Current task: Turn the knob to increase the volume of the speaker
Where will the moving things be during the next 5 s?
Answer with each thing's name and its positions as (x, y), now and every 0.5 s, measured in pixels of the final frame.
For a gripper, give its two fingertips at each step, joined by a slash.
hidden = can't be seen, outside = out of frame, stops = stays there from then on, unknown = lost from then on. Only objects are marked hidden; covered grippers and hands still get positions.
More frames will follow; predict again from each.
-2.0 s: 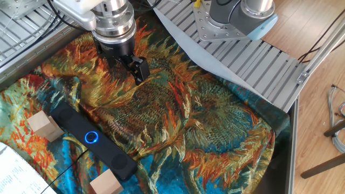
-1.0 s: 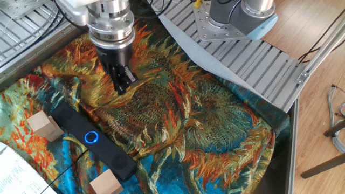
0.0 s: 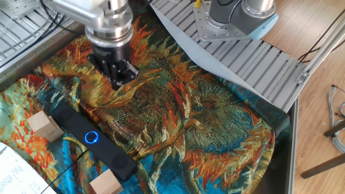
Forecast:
gripper: (118, 86)/(117, 85) (110, 97)/(109, 97) (106, 105)/(105, 104) (112, 110)/(111, 110) (110, 114)/(108, 112) (109, 111)/(102, 107) (106, 110)/(98, 105) (104, 115)/(92, 110) (99, 121)/(85, 116) (94, 126)/(81, 122) (92, 128)/(79, 124)

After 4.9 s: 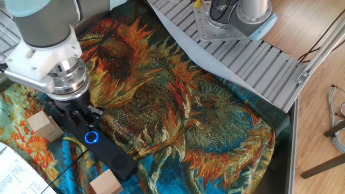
gripper: (93, 128)/(79, 123) (92, 128)/(79, 124) (91, 127)/(78, 123) (90, 126)/(78, 120) (97, 121)/(85, 116) (100, 126)/(88, 121) (95, 133)/(83, 128) (94, 138)/(82, 133) (94, 140)/(83, 134) (96, 140)/(84, 135) (97, 140)/(86, 135)

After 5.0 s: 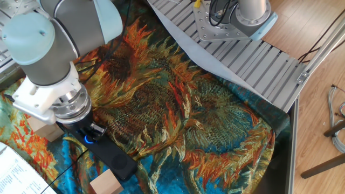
gripper: (97, 140)/(86, 135) (97, 140)/(86, 136) (95, 141)/(81, 139) (101, 141)/(87, 141) (101, 138)/(86, 140) (97, 133)/(82, 136) (100, 129)/(84, 134) (99, 129)/(83, 135) (97, 131)/(82, 137) stops

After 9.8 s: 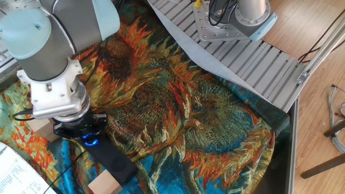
black speaker with blue-lit knob: (93, 143) (92, 145) (92, 147) (92, 147) (91, 148) (90, 150) stops
wooden block: (105, 185) (103, 187) (101, 189) (101, 189) (99, 190) (96, 192) (92, 193) stops
gripper: (97, 137)/(87, 140) (95, 140)/(86, 141) (95, 142)/(86, 142) (94, 143)/(86, 142) (94, 144)/(86, 142) (92, 146)/(86, 143) (92, 149)/(87, 146) (94, 149)/(85, 144) (95, 148)/(82, 143) (95, 146)/(81, 143) (94, 143)/(79, 143)

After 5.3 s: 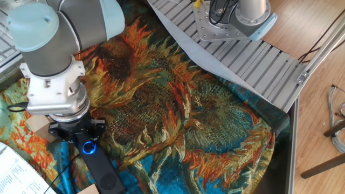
gripper: (95, 143)/(79, 144) (96, 142)/(80, 146) (100, 142)/(84, 150) (102, 142)/(87, 152) (102, 139)/(89, 149) (99, 136)/(87, 145) (98, 135)/(86, 144) (97, 135)/(85, 144) (95, 134)/(84, 142) stops

